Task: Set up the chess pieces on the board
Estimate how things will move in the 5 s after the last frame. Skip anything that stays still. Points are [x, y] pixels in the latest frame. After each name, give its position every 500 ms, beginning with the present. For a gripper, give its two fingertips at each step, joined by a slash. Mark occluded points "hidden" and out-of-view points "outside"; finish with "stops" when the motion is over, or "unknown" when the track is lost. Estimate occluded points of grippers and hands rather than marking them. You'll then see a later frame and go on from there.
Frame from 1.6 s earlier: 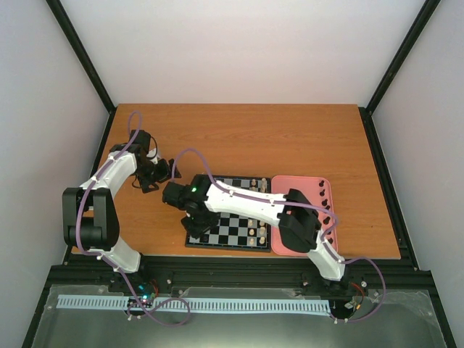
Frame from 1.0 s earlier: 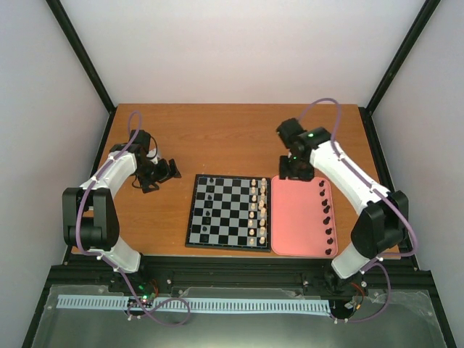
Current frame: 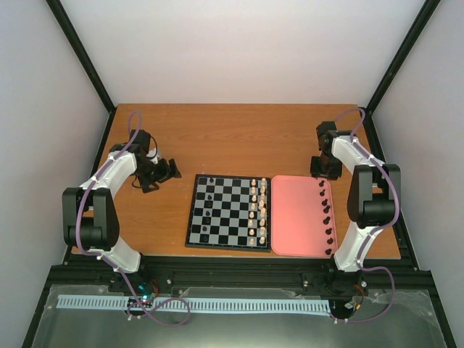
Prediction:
robot's left gripper: [159, 187]/[181, 176] [159, 187]/[181, 176] [159, 188]/[181, 177] [159, 188]/[181, 177] [155, 188]/[177, 176] [150, 191]/[173, 179] stops
robot's right gripper: [317, 178]/[328, 179] [318, 183]/[327, 185] [319, 186]/[323, 186] [318, 179]/[321, 179] [245, 157]/[247, 157] [205, 171]/[207, 170] [198, 180]/[200, 179] [200, 179]/[202, 178] [202, 180]/[204, 179] [202, 181]/[205, 179] [199, 181]/[207, 178]

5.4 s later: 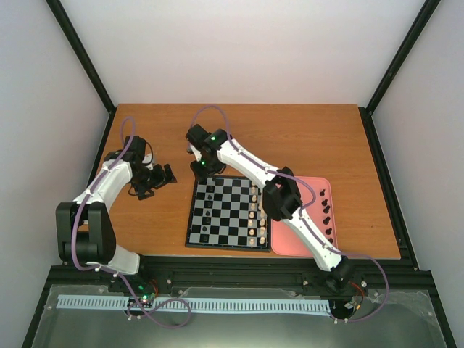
robot's right gripper: [197, 180]/[207, 175] [207, 162]/[210, 161] [220, 168]/[220, 168] [221, 180]/[221, 180] [217, 180]/[217, 180] [213, 177]/[213, 177] [215, 177]/[215, 177] [232, 156]/[242, 154] [315, 177]/[330, 181] [317, 194]/[329, 198] [317, 192]/[327, 195]

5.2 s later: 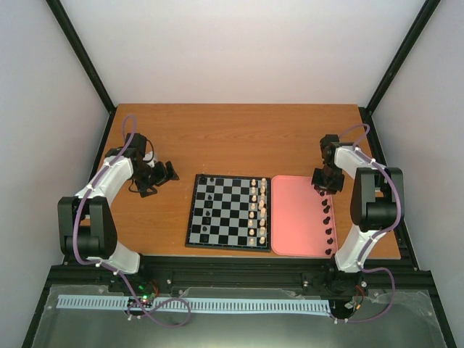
black chess knight: [322, 193] [322, 192] [305, 168] hidden hidden hidden hidden hidden [201, 188] stops
robot's right gripper: [319, 192]/[326, 194] [323, 191]/[324, 191] [289, 159]/[290, 159] [209, 172]/[211, 171] [199, 180]/[200, 180] [197, 185]/[198, 184] [199, 185]/[200, 184] [199, 187]/[202, 186] [196, 186]/[204, 183] [207, 172]/[220, 167] [307, 187]/[321, 190]

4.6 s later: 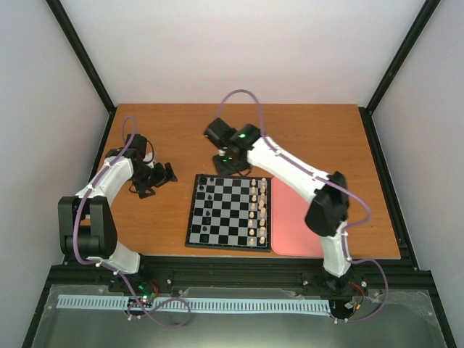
robot's right gripper: [220, 172]/[234, 167] [314, 190]/[327, 194] [325, 196]/[335, 201] [323, 197]/[331, 200] [323, 203]/[326, 204] [323, 198]/[325, 199] [289, 166]/[291, 167] [218, 178]/[220, 178] [199, 198]/[201, 197] stops

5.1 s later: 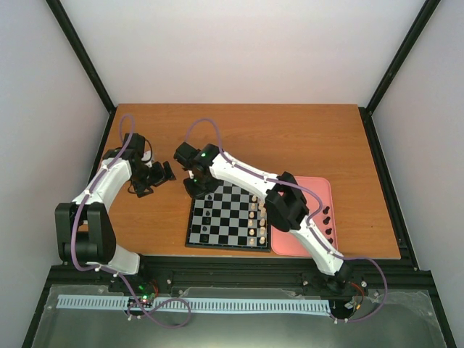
robot's right gripper: [197, 196]/[199, 195] [199, 194]/[200, 194] [200, 196]/[202, 195] [199, 196]/[204, 194] [197, 185]/[205, 182] [279, 184]/[292, 185] [317, 206]/[329, 212] [322, 205]/[334, 211] [323, 205]/[334, 212] [322, 211]/[334, 218] [322, 217]/[332, 222]

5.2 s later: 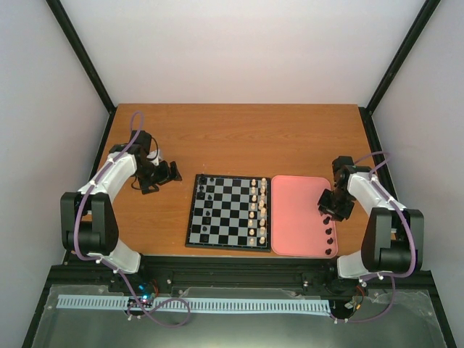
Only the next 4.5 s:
tall black chess piece: [326, 220] [326, 220] [326, 220] [325, 219] [300, 201] [236, 183] [204, 190] [200, 198] stops
robot's left gripper: [159, 189]/[182, 179] [160, 190]/[182, 180] [160, 191]/[182, 181] [160, 191]/[182, 181] [161, 190]/[183, 180] [163, 191]/[184, 181] [151, 196]/[174, 183] stops
robot's right gripper: [322, 214]/[331, 219] [325, 215]/[331, 218] [326, 216]/[329, 217] [326, 216]/[329, 218] [311, 196]/[313, 197] [236, 181]/[239, 181] [205, 187]/[207, 186] [198, 198]/[201, 197] stops

